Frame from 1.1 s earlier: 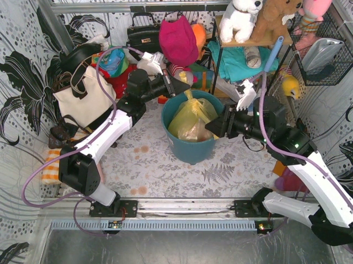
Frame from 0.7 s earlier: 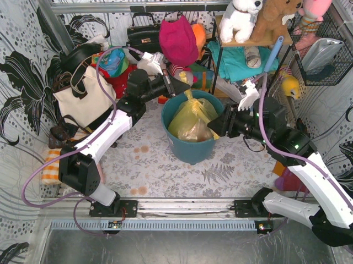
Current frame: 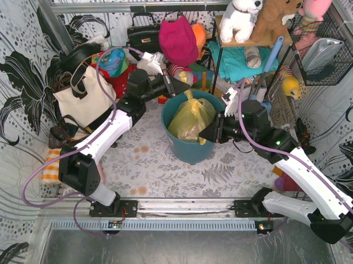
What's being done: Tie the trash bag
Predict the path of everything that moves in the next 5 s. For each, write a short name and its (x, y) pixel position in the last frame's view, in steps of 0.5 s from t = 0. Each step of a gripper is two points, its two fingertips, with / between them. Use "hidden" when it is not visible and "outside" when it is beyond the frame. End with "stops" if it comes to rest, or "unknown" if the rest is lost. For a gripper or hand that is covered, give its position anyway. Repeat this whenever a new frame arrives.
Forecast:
robot's left gripper: (189, 85)/(189, 85) (189, 85)/(189, 85) (189, 85)/(189, 85) (189, 85)/(189, 85) (189, 86)/(189, 86) (190, 86)/(190, 86) (189, 86)/(189, 86) (190, 86)/(190, 86) (191, 71)/(191, 71) (192, 87)/(192, 87) (192, 91)/(192, 91)
robot's right gripper: (199, 134)/(201, 133) (198, 131)/(199, 131) (200, 130)/(200, 130) (197, 128)/(197, 128) (192, 133)/(192, 133) (183, 144)/(183, 140) (200, 119)/(208, 113) (198, 127)/(201, 127) (198, 120)/(198, 120) (194, 137)/(194, 137) (192, 141)/(192, 141)

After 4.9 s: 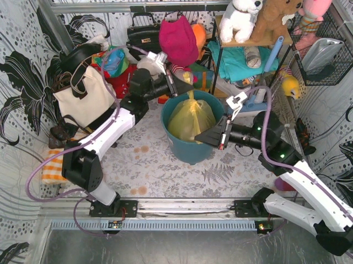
robot's left gripper: (192, 85)/(192, 85) (195, 74)/(195, 74) (194, 91)/(194, 91) (191, 84)/(191, 84) (184, 74)/(193, 73) (139, 74)/(157, 71) (112, 127)/(131, 120) (110, 134)/(129, 129) (108, 126)/(126, 122) (111, 125)/(129, 123) (111, 125)/(129, 123)
robot's right gripper: (194, 137)/(194, 137) (191, 130)/(191, 130) (190, 138)/(190, 138) (193, 140)/(193, 140) (194, 134)/(198, 130) (211, 99)/(231, 95) (252, 125)/(272, 131) (254, 134)/(272, 140) (249, 126)/(268, 129) (247, 125)/(266, 128) (246, 127)/(264, 128)

